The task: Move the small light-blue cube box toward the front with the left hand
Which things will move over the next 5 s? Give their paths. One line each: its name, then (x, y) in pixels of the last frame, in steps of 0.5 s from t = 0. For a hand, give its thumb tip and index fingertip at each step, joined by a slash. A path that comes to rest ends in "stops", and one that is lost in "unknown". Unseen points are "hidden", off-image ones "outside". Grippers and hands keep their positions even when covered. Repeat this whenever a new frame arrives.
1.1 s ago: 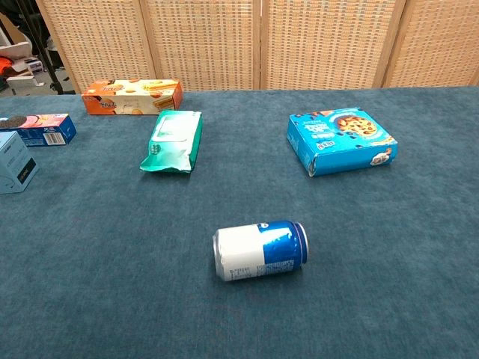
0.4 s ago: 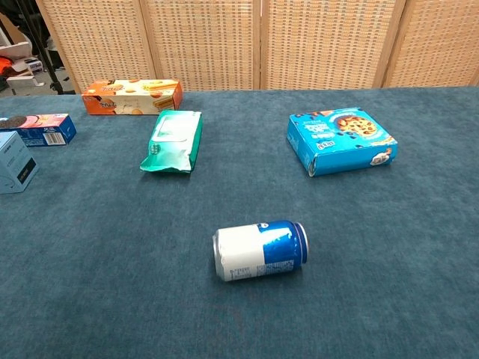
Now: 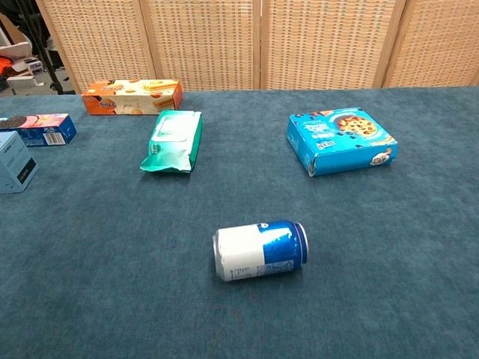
small light-blue cube box: (6, 162) (6, 162) (7, 161) (20, 141) (37, 167) (46, 213) (35, 224) (32, 227) (32, 220) (35, 197) (43, 177)
left five-fingered robot hand: outside (0, 183)/(11, 117) (0, 179)/(13, 131) (0, 158)/(14, 102) (11, 184)/(24, 121) (21, 226)/(41, 165) (4, 240)/(18, 159) (0, 245)/(55, 163) (17, 242)/(72, 174) (17, 217)/(52, 163) (27, 194)/(44, 138)

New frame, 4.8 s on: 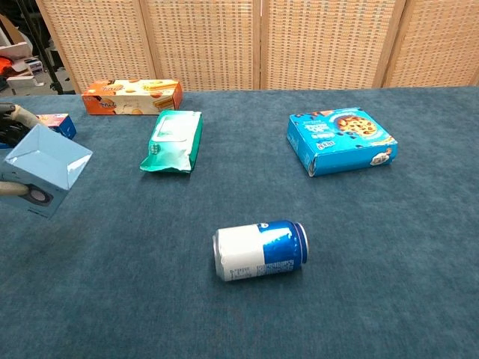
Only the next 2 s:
small light-blue cube box: (43, 171) (43, 187) (47, 209) (46, 221) (46, 221)
left five-fingered robot hand: (28, 190)/(46, 129) (26, 200)/(41, 150) (31, 221)/(43, 174) (29, 230)/(52, 150) outside

